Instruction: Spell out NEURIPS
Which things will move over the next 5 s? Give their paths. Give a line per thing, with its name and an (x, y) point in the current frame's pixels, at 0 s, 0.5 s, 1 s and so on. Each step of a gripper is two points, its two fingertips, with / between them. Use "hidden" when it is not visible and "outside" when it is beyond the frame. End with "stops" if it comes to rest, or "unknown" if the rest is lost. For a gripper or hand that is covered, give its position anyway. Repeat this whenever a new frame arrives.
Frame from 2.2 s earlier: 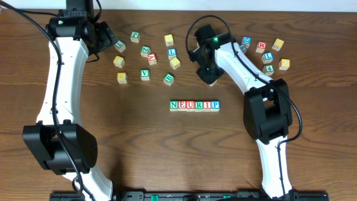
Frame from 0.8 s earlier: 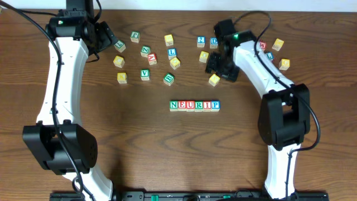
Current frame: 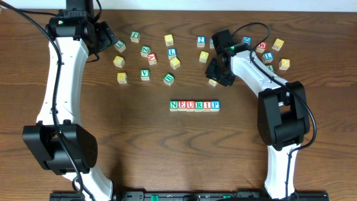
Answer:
yellow S block: (214, 80) (218, 85) hidden hidden hidden hidden hidden (227, 106) stops
robot's right gripper: (211, 77)/(219, 81) (214, 87)/(222, 87) (219, 95)/(226, 95) (218, 86)/(226, 84) (220, 83)/(224, 82) (225, 98)/(230, 97) (226, 104)/(230, 104) (224, 107)/(232, 106) (223, 100)/(232, 99) (240, 84)/(247, 84) (237, 98)/(240, 98)

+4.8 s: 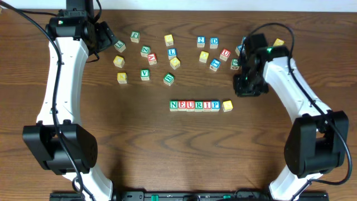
robot's right gripper: (239, 95)/(243, 95) (236, 102)/(239, 102) (232, 104)/(234, 104) (230, 104)/(232, 104) (228, 104)/(230, 104) (228, 102)/(230, 103) (228, 102)/(228, 102) (223, 110)/(223, 110) (221, 113)/(221, 113) (222, 111)/(222, 111) (226, 102)/(226, 102)

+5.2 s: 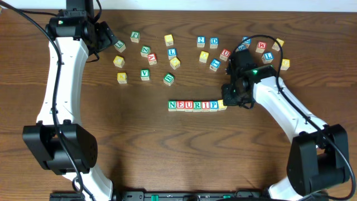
robot's right gripper: (230, 99)/(230, 99) (230, 102)/(230, 102) (230, 104)/(230, 104) (229, 105)/(229, 105) (228, 105)/(228, 105) (227, 106)/(227, 106) (229, 105)/(229, 105) (228, 91)/(228, 91) (223, 92)/(223, 92) (220, 95)/(220, 95) (219, 97)/(219, 97)

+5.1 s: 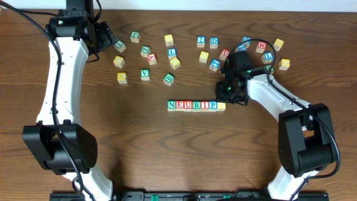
robot's right gripper: (219, 97)/(219, 97) (219, 98)/(219, 98) (219, 89)/(219, 89) (229, 73)/(229, 73) (239, 65)/(239, 65) (247, 68)/(248, 68) (244, 72)/(256, 72) (246, 71)/(269, 70) (243, 67)/(272, 66) (244, 66)/(274, 65) (248, 56)/(279, 55)

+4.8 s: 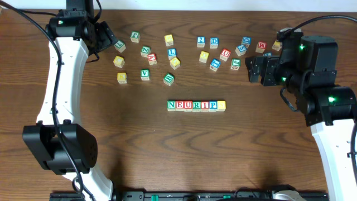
robot's left gripper: (82, 52)/(108, 39) (82, 52)/(108, 39) (82, 52)/(108, 39) (82, 53)/(108, 39) (82, 52)/(108, 39) (82, 52)/(108, 39) (82, 52)/(108, 39) (70, 38)/(99, 25) (79, 74)/(111, 72) (85, 108)/(116, 108) (86, 115)/(117, 116)
robot's right gripper: (247, 59)/(278, 58) (253, 55)/(286, 54) (265, 87)/(299, 87) (260, 110)/(291, 109) (255, 114)/(285, 113) stops

